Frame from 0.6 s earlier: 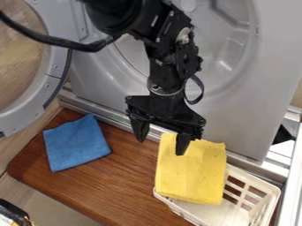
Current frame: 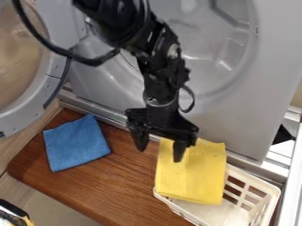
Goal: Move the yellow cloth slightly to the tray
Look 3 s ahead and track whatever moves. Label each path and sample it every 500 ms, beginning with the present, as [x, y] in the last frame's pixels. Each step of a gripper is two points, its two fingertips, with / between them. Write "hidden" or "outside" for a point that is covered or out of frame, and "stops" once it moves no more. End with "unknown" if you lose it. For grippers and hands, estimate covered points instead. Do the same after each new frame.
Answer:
yellow cloth: [191, 170] [200, 171] [202, 174] [203, 176] [205, 178] stops
white plastic basket: [218, 198] [220, 198] [221, 197] [225, 196] [228, 196] stops
black robot gripper: [142, 151]/[177, 162] [157, 155]/[190, 165] [174, 161]/[191, 168] [175, 166]/[190, 171] [171, 167]/[193, 174] [163, 161]/[200, 173] [164, 155]/[202, 169]

